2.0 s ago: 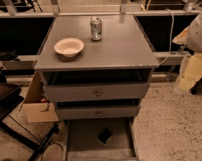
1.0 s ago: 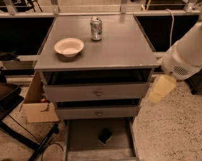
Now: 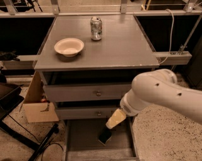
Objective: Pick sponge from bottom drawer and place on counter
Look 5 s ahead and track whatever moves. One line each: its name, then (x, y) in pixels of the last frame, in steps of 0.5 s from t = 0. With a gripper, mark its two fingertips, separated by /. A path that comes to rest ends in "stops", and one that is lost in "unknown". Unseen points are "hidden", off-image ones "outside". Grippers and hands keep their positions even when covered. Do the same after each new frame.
robot gripper: (107, 127)/(122, 104) (103, 130)/(115, 108) (102, 130)/(114, 108) (96, 138)/(107, 119) (92, 141)/(103, 123) (91, 142)/(103, 124) (92, 142)/(104, 124) (97, 142)/(107, 125) (102, 143)/(111, 125) (102, 147)/(110, 128) (100, 148)/(108, 129)

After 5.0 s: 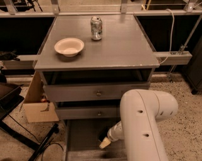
green and yellow sponge: (105, 137) (105, 137) (105, 137) (105, 137) (105, 137) (105, 137) (104, 136) (107, 136) (110, 135) (120, 133) (134, 130)
robot gripper: (100, 148)/(108, 129) (97, 148)/(106, 129) (94, 149)/(104, 129) (97, 145)/(106, 126) (98, 145)/(108, 126) (98, 145)/(106, 129) (98, 142)/(102, 134) (101, 141)/(104, 133) (104, 140)/(107, 133) (114, 138)/(117, 130) (127, 136)/(130, 126)

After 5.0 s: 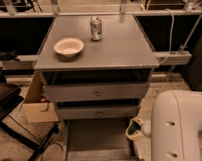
green and yellow sponge: (134, 130) (145, 120) (152, 113) (155, 109) (161, 98) (169, 82) (179, 64) (174, 47) (161, 37) (141, 40) (133, 42)
robot gripper: (127, 136)/(130, 126) (137, 127)/(140, 117) (143, 120)/(146, 110) (146, 116)/(150, 106) (151, 105)/(154, 94) (159, 90)/(163, 78) (167, 74)/(172, 61) (162, 56)/(168, 44) (149, 45)/(155, 34) (131, 46)/(136, 37) (124, 48)/(129, 39)

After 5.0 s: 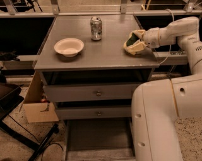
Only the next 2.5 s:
green and yellow sponge: (133, 42) (133, 42) (132, 43) (130, 45) stops
robot gripper: (124, 48)/(129, 39) (124, 48)/(129, 39) (125, 51)/(131, 36) (127, 54)/(134, 31) (125, 49)/(134, 20) (122, 40)/(132, 6)

